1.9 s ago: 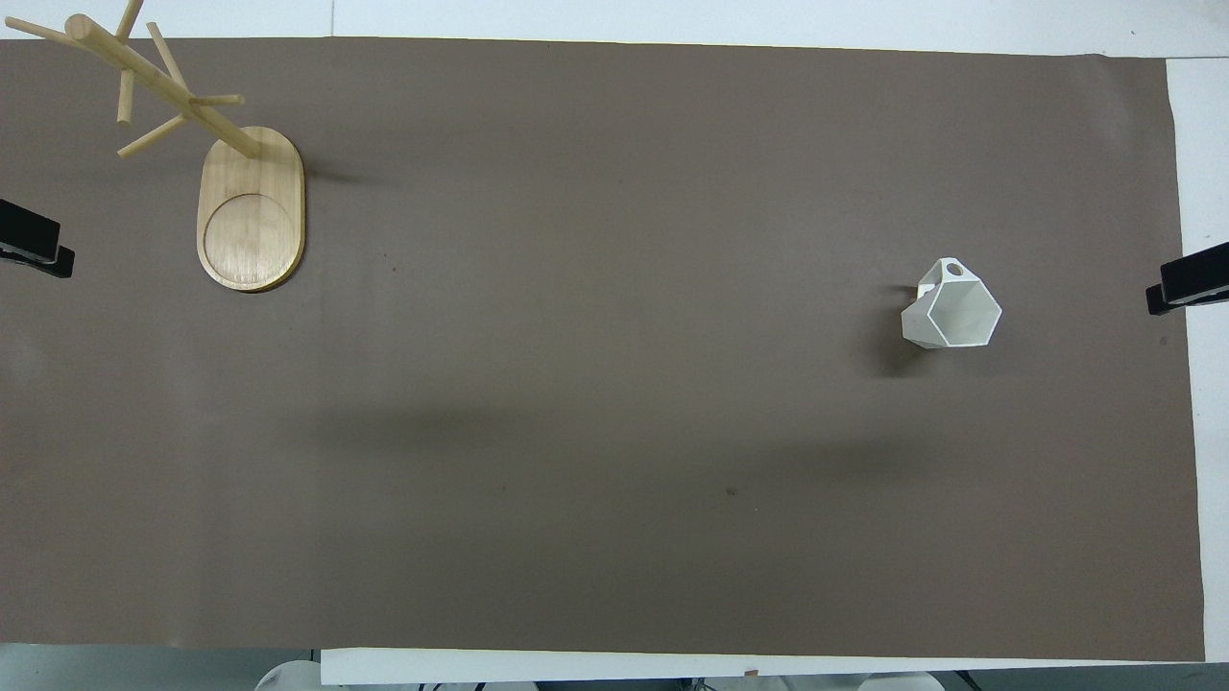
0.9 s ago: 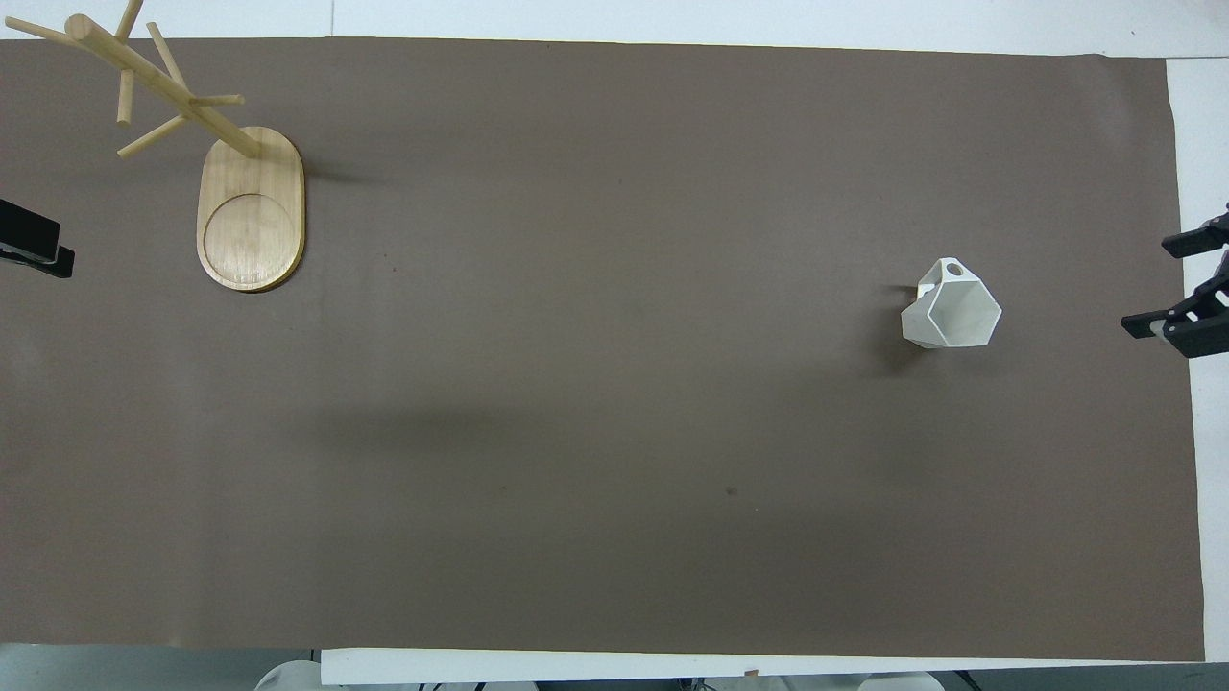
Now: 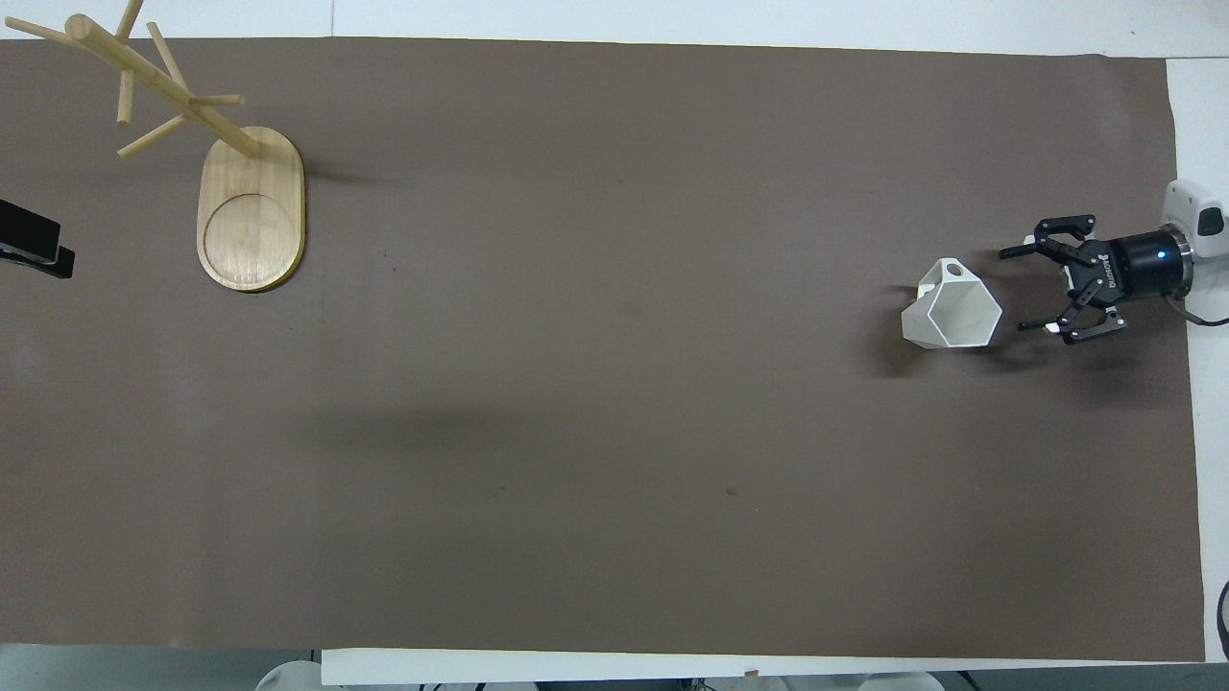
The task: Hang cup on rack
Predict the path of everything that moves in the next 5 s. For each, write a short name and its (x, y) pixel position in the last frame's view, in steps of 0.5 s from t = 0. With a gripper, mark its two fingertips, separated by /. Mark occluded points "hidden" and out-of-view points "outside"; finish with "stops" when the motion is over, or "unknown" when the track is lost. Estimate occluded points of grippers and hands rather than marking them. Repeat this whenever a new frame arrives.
white hexagonal cup: (951, 305) (951, 305) (951, 305) (951, 305) (945, 313) (935, 315) (873, 264) (724, 214) (559, 210) (494, 238) (498, 232)
robot's left gripper: (56, 264)/outside (57, 264)/outside (57, 264)/outside (57, 264)/outside (56, 264)/outside (56, 264)/outside (57, 264)/outside (58, 250)/outside (244, 231)/(140, 251) (421, 229)/(334, 261) (466, 217)/(389, 254)
robot's right gripper: (995, 258)/(1012, 324) (975, 268)/(992, 335) (955, 291)/(972, 357) (928, 295)/(946, 360) (909, 306)/(928, 372) (890, 314)/(906, 367) (837, 264)/(849, 320) (672, 182)/(674, 245) (535, 205)/(526, 265) (487, 228)/(473, 287) (491, 224)/(477, 283)

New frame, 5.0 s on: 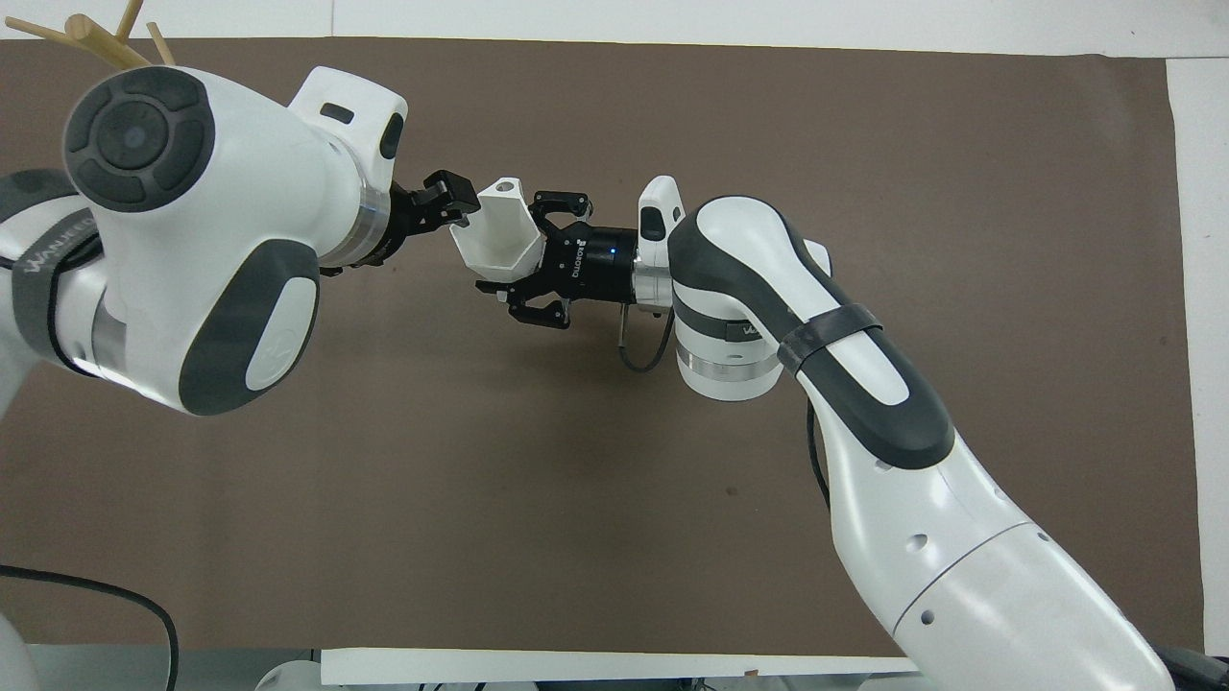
white hexagonal cup: (497, 232) (502, 231) (503, 228) (496, 198) (440, 151) (371, 128) (314, 109) (290, 109) (269, 121) (250, 129) (241, 129)
robot's left gripper: (461, 216)/(383, 253) (498, 235)/(439, 268) (473, 255)/(468, 258) (470, 240)/(466, 243) (414, 159)/(412, 162) (346, 168)/(346, 171) (305, 149)/(305, 152) (282, 148)/(282, 151) (265, 156)/(265, 159) (228, 161)/(229, 177) (182, 114)/(185, 193)
robot's right gripper: (491, 224)/(477, 283) (492, 223)/(478, 281) (493, 220)/(479, 279) (511, 201)/(492, 275) (657, 167)/(655, 244) (912, 201)/(921, 276) (1091, 220)/(1078, 301) (1151, 251)/(1079, 303) (1198, 283)/(1090, 297) (1194, 289)/(1086, 298) (1196, 304)/(1088, 311)

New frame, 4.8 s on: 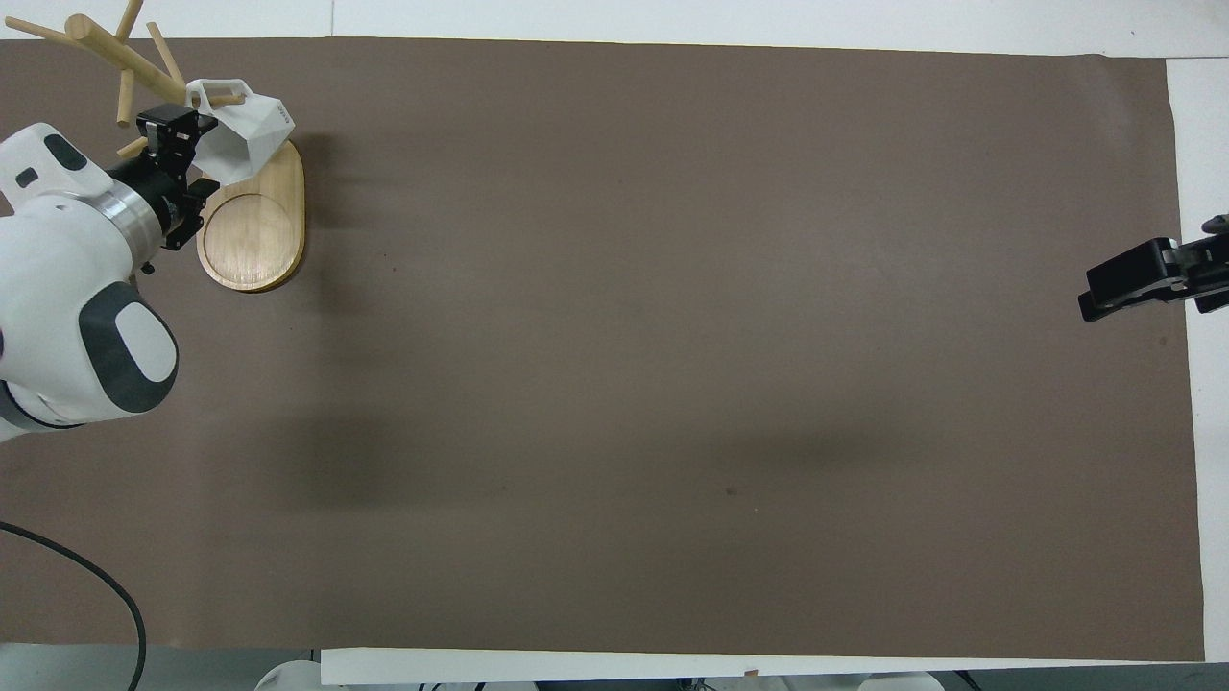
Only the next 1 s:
robot's left gripper: (203, 120)/(206, 176) (130, 139)/(111, 224) (95, 202)/(9, 259)

